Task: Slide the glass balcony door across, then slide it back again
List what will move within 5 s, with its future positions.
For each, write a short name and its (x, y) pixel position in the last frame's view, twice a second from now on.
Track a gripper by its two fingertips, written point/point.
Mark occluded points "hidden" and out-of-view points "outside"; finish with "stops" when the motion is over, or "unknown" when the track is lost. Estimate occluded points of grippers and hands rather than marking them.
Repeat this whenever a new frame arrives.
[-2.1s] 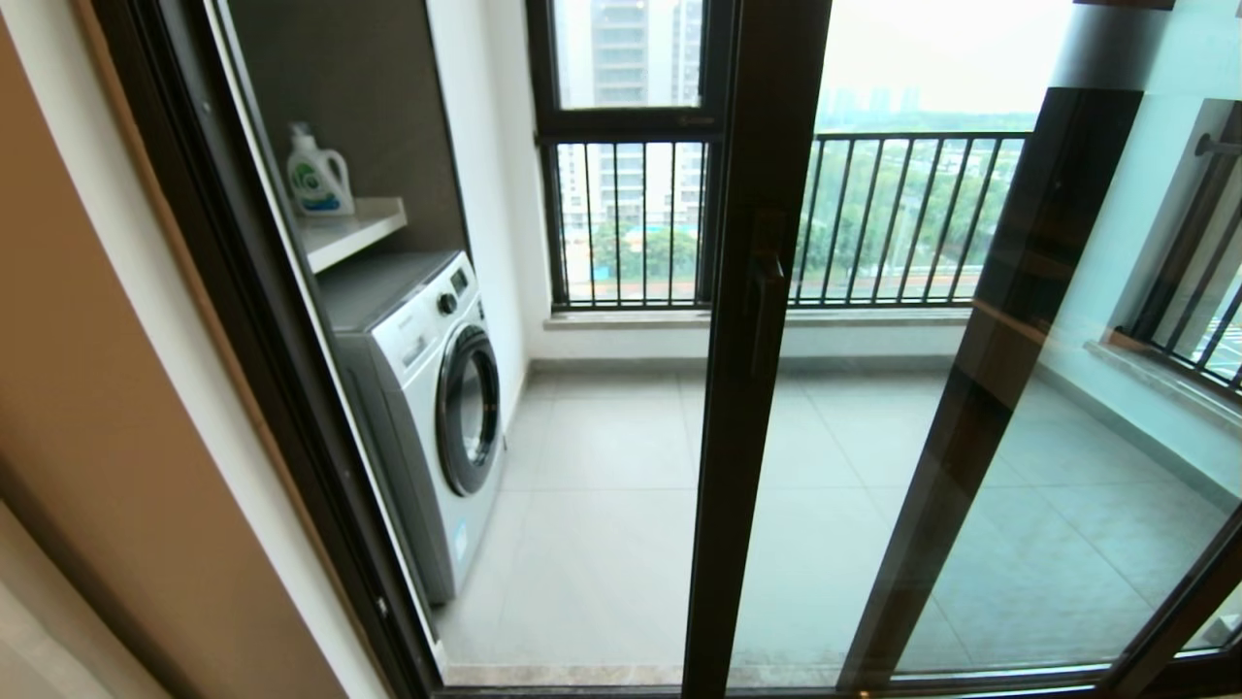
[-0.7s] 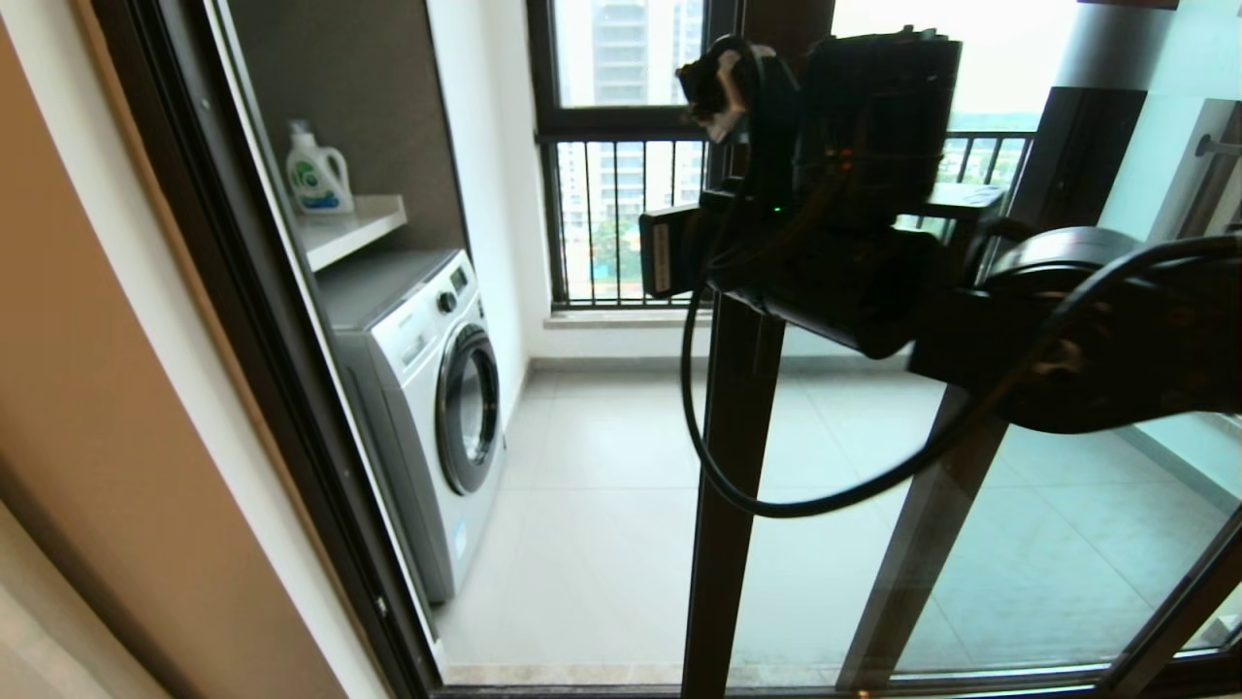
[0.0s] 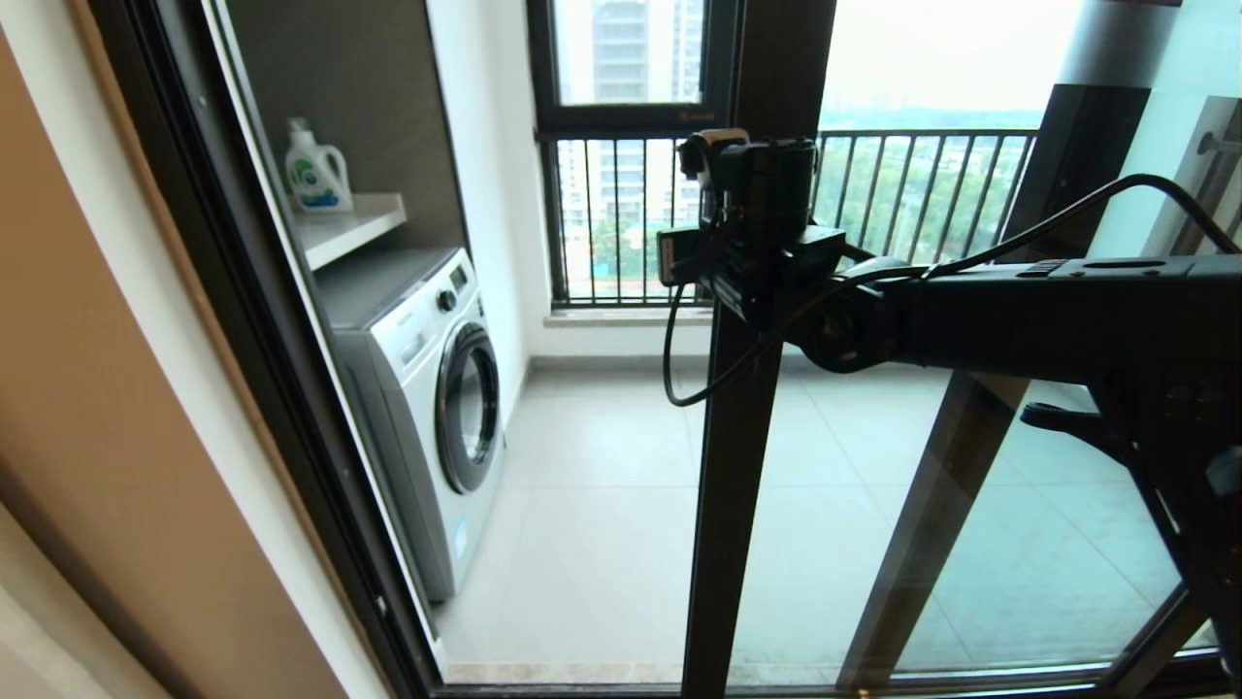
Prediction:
dark-framed sliding glass door: (976, 349) (982, 349) (993, 353) (1004, 357) (1013, 359) (1013, 359) (1015, 359) (1020, 361) (1029, 365) (1036, 368) (1040, 369)
black robot gripper: (726, 284)/(786, 284) (740, 287)/(780, 287) (767, 282)/(802, 283) (793, 276)/(825, 278) (813, 273)/(842, 275) (811, 275)/(840, 277) (815, 274)/(844, 276) (824, 272)/(854, 274) (846, 272)/(875, 273) (863, 271)/(892, 273) (873, 268)/(902, 270)

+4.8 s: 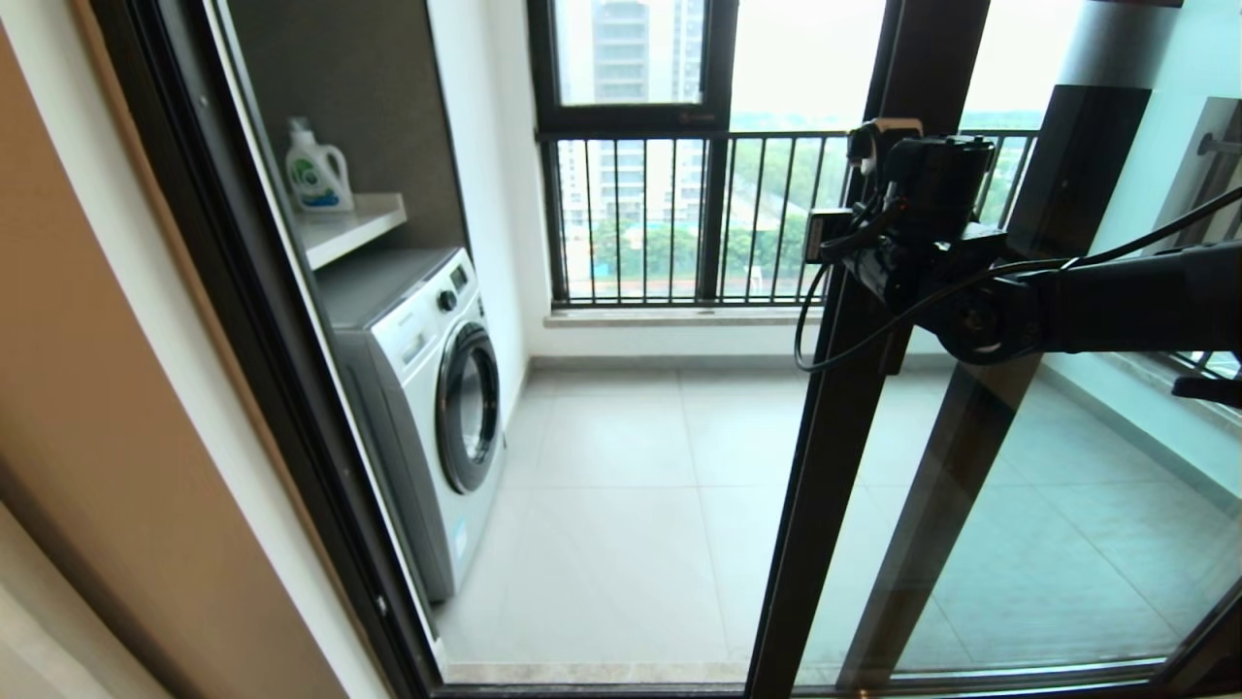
dark-framed sliding glass door: (1038, 369) (1043, 370) (1046, 371) (1046, 371) (1047, 371) (1053, 373) (1076, 383) (1098, 396) (1105, 401) stops
black robot gripper: (869, 268)/(898, 270) (877, 268)/(907, 270) (876, 272)/(912, 274) (863, 289)/(909, 293) (907, 316)/(931, 320) (926, 326)/(947, 329) (969, 315)/(990, 319) (982, 313)/(1003, 317) (979, 320)/(1000, 324) (999, 328)/(1019, 328) (1049, 331)/(1066, 324)

